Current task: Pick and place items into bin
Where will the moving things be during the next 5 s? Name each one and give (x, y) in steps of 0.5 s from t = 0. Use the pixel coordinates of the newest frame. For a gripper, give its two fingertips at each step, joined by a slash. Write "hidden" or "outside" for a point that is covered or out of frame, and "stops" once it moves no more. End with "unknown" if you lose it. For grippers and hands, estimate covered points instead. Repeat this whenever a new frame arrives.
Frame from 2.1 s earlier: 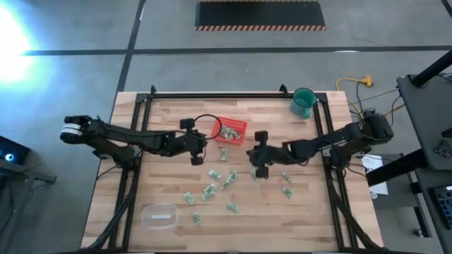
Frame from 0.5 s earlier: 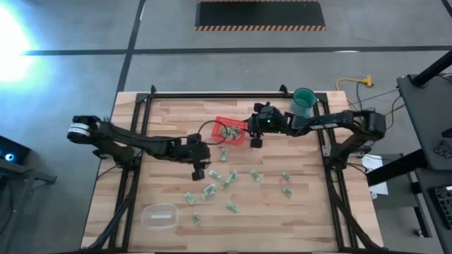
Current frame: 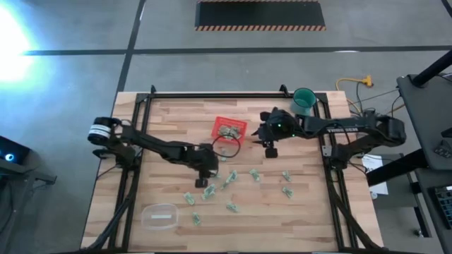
green wrapped candy: (215, 174) (215, 174) (215, 174) hidden hidden hidden hidden hidden hidden (226, 131) (225, 131)
robot's left gripper: (216, 169)/(215, 174) (218, 174)/(218, 179) (217, 174)/(217, 175) (220, 155)/(220, 156) (222, 137)/(222, 138) (222, 122)/(222, 123) (229, 120)/(229, 121) (231, 121)/(231, 124) (229, 119)/(230, 127) (224, 126)/(225, 134) (217, 141)/(217, 150)
robot's right gripper: (252, 142)/(252, 136) (255, 143)/(255, 139) (256, 143)/(256, 140) (259, 153)/(258, 150) (256, 163)/(256, 161) (256, 162)/(256, 160) (255, 162)/(255, 160) (256, 163)/(256, 160) (257, 163)/(257, 161) (261, 171)/(260, 166) (257, 178)/(258, 170)

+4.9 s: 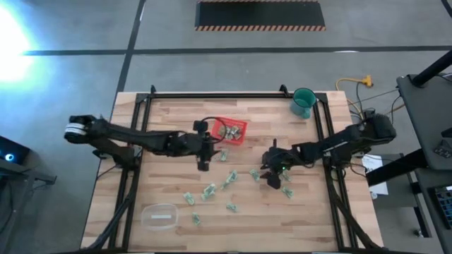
green wrapped candy: (255, 175) (254, 175) hidden hidden hidden hidden hidden hidden (236, 135) stops
robot's left gripper: (219, 139)/(220, 148) (210, 139)/(211, 149) (210, 140)/(211, 149) (210, 140)/(211, 149) (210, 140)/(211, 149) (210, 143)/(211, 152) (209, 148)/(210, 157) (210, 153)/(211, 163) (213, 164)/(212, 173) (212, 173)/(212, 182) (215, 179)/(215, 187)
robot's right gripper: (259, 177)/(260, 170) (253, 181)/(254, 172) (255, 180)/(256, 171) (256, 177)/(257, 172) (253, 170)/(253, 170) (245, 153)/(245, 153) (240, 131)/(240, 131) (237, 128)/(237, 127) (235, 130)/(236, 124) (246, 143)/(245, 137) (251, 151)/(250, 146)

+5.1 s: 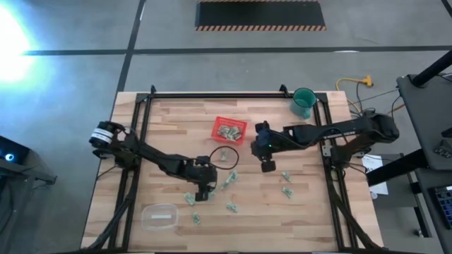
robot's left gripper: (215, 179)/(214, 187) (214, 181)/(213, 190) (212, 185)/(212, 193) (210, 187)/(210, 193) (213, 186)/(213, 187) (220, 157)/(220, 157) (222, 129)/(222, 130) (225, 124)/(225, 124) (225, 121)/(226, 127) (224, 135)/(224, 141) (217, 152)/(217, 159)
robot's right gripper: (252, 153)/(251, 148) (261, 161)/(260, 156) (262, 160)/(261, 155) (262, 160)/(262, 155) (262, 159)/(262, 156) (261, 159)/(260, 156) (259, 161)/(259, 158) (260, 161)/(260, 158) (262, 165)/(262, 162) (260, 177)/(258, 174) (255, 179)/(253, 174)

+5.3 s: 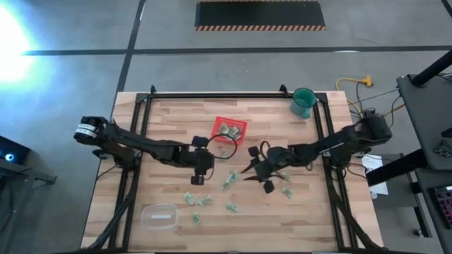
green wrapped candy: (233, 176) (233, 176) (233, 176) (233, 176) (233, 176) (233, 176) (233, 176) (232, 177) (232, 176) (233, 173) (234, 155)
robot's left gripper: (212, 158)/(211, 165) (203, 163)/(203, 170) stops
robot's right gripper: (243, 179)/(241, 173) (238, 177)/(234, 169) (236, 180)/(232, 171) (236, 179)/(232, 170) (235, 179)/(232, 170) (234, 179)/(231, 170) (234, 180)/(230, 171) (234, 179)/(232, 173) (234, 177)/(233, 175) (235, 176)/(235, 175) (236, 162)/(235, 161)

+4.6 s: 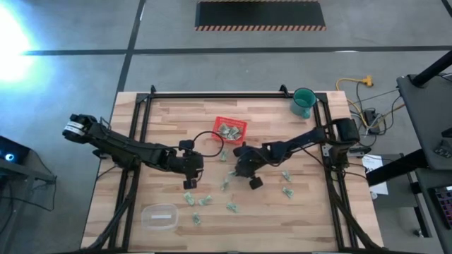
green wrapped candy: (233, 173) (234, 151) (235, 135) (235, 131) stops
green wrapped candy: (224, 154) (224, 154) (224, 154) (224, 154) (224, 154) (224, 154) (223, 154) (223, 155) (220, 157) (215, 159) (210, 161)
robot's left gripper: (202, 162)/(203, 169) (202, 162)/(203, 169) (203, 162)/(203, 169) (204, 162)/(204, 169) (211, 160)/(211, 168) (218, 156)/(218, 163) (225, 150)/(226, 156) (223, 154)/(223, 160) (213, 158)/(213, 164) (205, 159)/(205, 165) (204, 154)/(205, 160)
robot's right gripper: (235, 175)/(235, 174) (235, 156)/(235, 155) (236, 130)/(236, 129) (235, 129)/(236, 125) (237, 127)/(239, 120) (250, 137)/(251, 130) (261, 149)/(262, 143) (262, 151)/(262, 146) stops

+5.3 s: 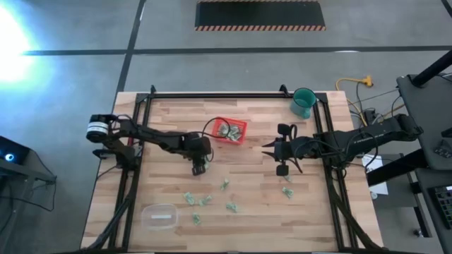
green wrapped candy: (207, 162) (208, 158) (209, 154) (212, 148) (219, 139) (224, 133) stops
robot's left gripper: (204, 156)/(205, 162) (204, 160)/(204, 161) (206, 154)/(206, 154) (215, 141)/(215, 141) (223, 127)/(223, 127) (221, 125)/(222, 128) (217, 128)/(219, 134) (204, 145)/(205, 152) (198, 147)/(200, 154) (196, 149)/(197, 156) (196, 150)/(197, 157)
robot's right gripper: (263, 151)/(263, 147) (262, 151)/(263, 148) (263, 151)/(263, 148) (263, 151)/(263, 148) (263, 151)/(263, 148) (263, 151)/(263, 148) (260, 163)/(260, 160) (242, 172)/(241, 169) (231, 184)/(229, 181) (228, 186)/(225, 181) (227, 185)/(223, 179)

